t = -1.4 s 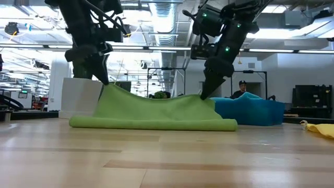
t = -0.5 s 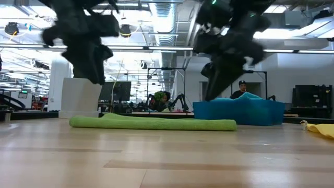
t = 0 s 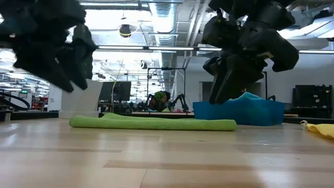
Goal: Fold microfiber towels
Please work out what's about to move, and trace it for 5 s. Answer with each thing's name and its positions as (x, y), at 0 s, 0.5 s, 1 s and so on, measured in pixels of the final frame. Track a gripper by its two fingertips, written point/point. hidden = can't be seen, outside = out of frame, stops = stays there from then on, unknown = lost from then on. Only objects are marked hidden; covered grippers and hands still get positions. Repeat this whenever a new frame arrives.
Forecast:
green microfiber towel: (153, 123) (153, 123) (153, 123) (153, 123) (153, 123) (154, 120) (158, 111) (160, 112) (160, 113) (160, 115) (160, 119)
robot's left gripper: (86, 88)/(74, 90) (80, 103)/(68, 109) (80, 107)/(68, 112) (87, 111)/(75, 118) (84, 127)/(74, 134) (77, 130)/(77, 130) (98, 94)/(98, 94) (110, 97)/(110, 97) (116, 100)/(116, 100) (117, 98)/(116, 99) (131, 90)/(130, 92)
robot's right gripper: (218, 103)/(210, 103) (229, 124)/(220, 122) (233, 131)/(225, 128) (229, 129)/(221, 126) (229, 129)/(222, 127) (230, 127)/(229, 127) (222, 93)/(221, 93) (218, 108)/(218, 108) (216, 108)/(216, 108) (214, 108)/(215, 108) (190, 89)/(192, 90)

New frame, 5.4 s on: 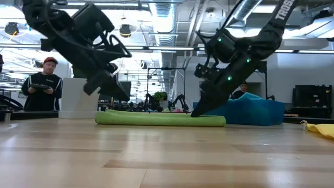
green microfiber towel: (160, 119) (160, 119) (159, 119) (156, 119) (153, 119) (153, 119) (153, 119) (153, 119) (156, 119) stops
robot's left gripper: (129, 100)/(129, 100) (121, 106)/(121, 106) (127, 92)/(127, 92) (121, 125)/(121, 125) (117, 112)/(117, 112) (124, 109)/(124, 109) (122, 112)/(122, 112) (130, 98)/(130, 98) (134, 95)/(134, 95) (136, 91)/(136, 91) (134, 95)/(134, 95)
robot's right gripper: (193, 117)/(193, 117) (191, 101)/(192, 101) (201, 100)/(201, 100) (207, 126)/(207, 126) (213, 105)/(213, 105) (208, 126)/(208, 124) (200, 101)/(200, 101) (200, 107)/(200, 107) (212, 122)/(213, 120) (212, 110)/(212, 109) (214, 130)/(213, 126)

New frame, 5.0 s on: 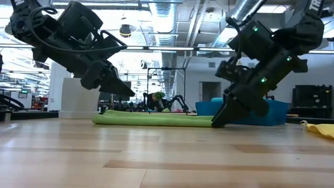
green microfiber towel: (157, 120) (158, 117) (158, 116) (153, 118) (152, 118) (153, 118) (152, 116) (152, 113) (151, 111) (150, 110) (147, 108)
robot's left gripper: (134, 95)/(134, 95) (130, 102)/(130, 102) (135, 93)/(135, 93) (160, 112)/(160, 112) (157, 124)/(157, 124) (151, 118)/(151, 118) (157, 126)/(157, 126) (155, 103)/(155, 103) (158, 113)/(158, 113) (158, 119)/(158, 119) (162, 100)/(162, 100)
robot's right gripper: (214, 130)/(213, 126) (215, 126)/(215, 126) (205, 100)/(205, 100) (201, 109)/(201, 108) (203, 112)/(203, 111) (204, 112)/(204, 112) (196, 104)/(196, 103) (177, 82)/(177, 82) (180, 85)/(180, 85) (180, 85)/(180, 85) (174, 77)/(174, 76)

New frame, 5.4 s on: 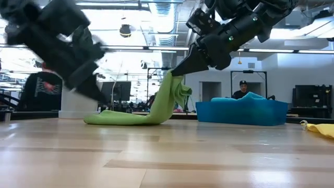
green microfiber towel: (146, 108) (141, 109) (135, 111) (129, 110) (126, 109) (126, 109) (120, 115) (118, 116) (119, 116) (121, 116) (122, 114)
robot's left gripper: (109, 102)/(109, 102) (96, 112)/(96, 112) (98, 116)/(98, 116) (102, 120)/(102, 120) (102, 119)/(102, 119) (103, 119)/(103, 119) (104, 118)/(104, 118) (107, 117)/(107, 117) (116, 115)/(116, 115) (119, 116)/(119, 116) (120, 111)/(120, 111)
robot's right gripper: (172, 75)/(172, 74) (167, 65)/(167, 65) (155, 81)/(155, 81) (130, 80)/(130, 80) (127, 78)/(127, 77) (127, 77)/(127, 76) (125, 74)/(127, 73) (124, 85)/(126, 85) (119, 101)/(121, 99) (115, 96)/(119, 95) (116, 94)/(119, 92)

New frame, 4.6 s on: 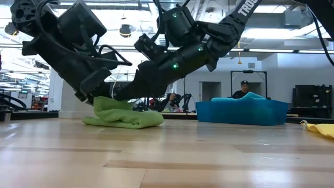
robot's left gripper: (119, 115)/(119, 115) (120, 110)/(120, 110) (115, 110)/(115, 110) (117, 110)/(117, 110) (122, 98)/(122, 98) (119, 95)/(119, 95) (113, 84)/(113, 84) (124, 81)/(124, 81) (119, 116)/(119, 116) (118, 122)/(118, 122) (125, 105)/(125, 105)
robot's right gripper: (116, 98)/(119, 96) (118, 95)/(120, 93) (122, 90)/(123, 89) (113, 104)/(115, 102) (112, 101)/(115, 99) (114, 100)/(117, 98) (114, 100)/(117, 98) (138, 96)/(139, 95) (134, 113)/(136, 113) (125, 87)/(128, 88) (126, 124)/(129, 123)

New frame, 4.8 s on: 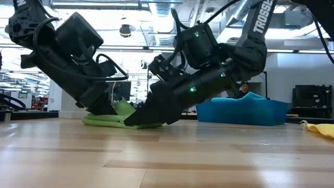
green microfiber towel: (123, 118) (123, 118) (123, 119) (122, 120) (120, 120) (120, 120) (121, 120) (135, 115) (177, 99) (201, 94) (219, 92)
robot's left gripper: (118, 122)/(118, 122) (129, 94)/(129, 94) (121, 125)/(121, 125) (121, 126)/(121, 126) (121, 122)/(121, 122) (122, 117)/(122, 117) (126, 122)/(126, 122) (128, 103)/(128, 103) (113, 79)/(113, 79) (111, 83)/(111, 83) (111, 83)/(111, 83)
robot's right gripper: (126, 123)/(129, 122) (126, 124)/(129, 123) (135, 101)/(137, 101) (176, 100)/(182, 103) (162, 112)/(176, 120) (154, 113)/(168, 122) (144, 120)/(158, 130) (154, 120)/(156, 122) (183, 89)/(184, 90) (217, 80)/(219, 81) (237, 92)/(239, 92)

